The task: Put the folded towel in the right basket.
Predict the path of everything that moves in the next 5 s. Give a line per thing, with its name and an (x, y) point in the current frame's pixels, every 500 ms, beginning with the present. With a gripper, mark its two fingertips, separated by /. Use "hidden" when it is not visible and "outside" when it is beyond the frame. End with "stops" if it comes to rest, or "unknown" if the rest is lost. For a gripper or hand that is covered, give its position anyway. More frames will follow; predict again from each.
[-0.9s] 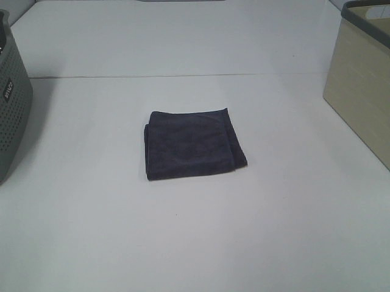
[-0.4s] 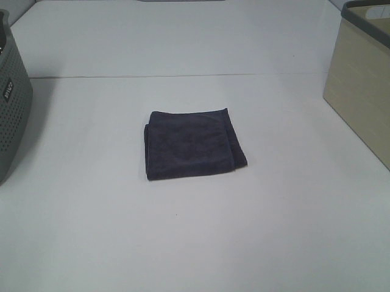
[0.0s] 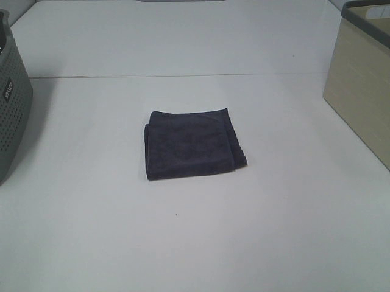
black robot gripper: outside outside outside outside outside outside outside outside (226, 83)/(265, 99) (224, 116)/(261, 130) (224, 125)/(260, 138)

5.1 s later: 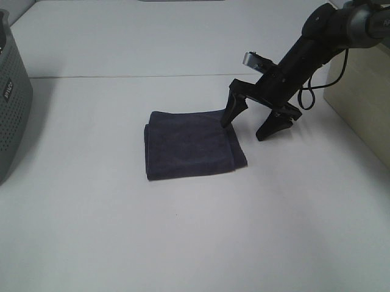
dark folded towel: (192, 144) (170, 146) (155, 145) (188, 117) (247, 3) hidden hidden hidden hidden hidden hidden
black robot gripper: (224, 126)/(260, 139) (194, 138)/(214, 143) (171, 144)/(176, 143) (186, 113)/(191, 112) outside outside outside outside outside outside outside

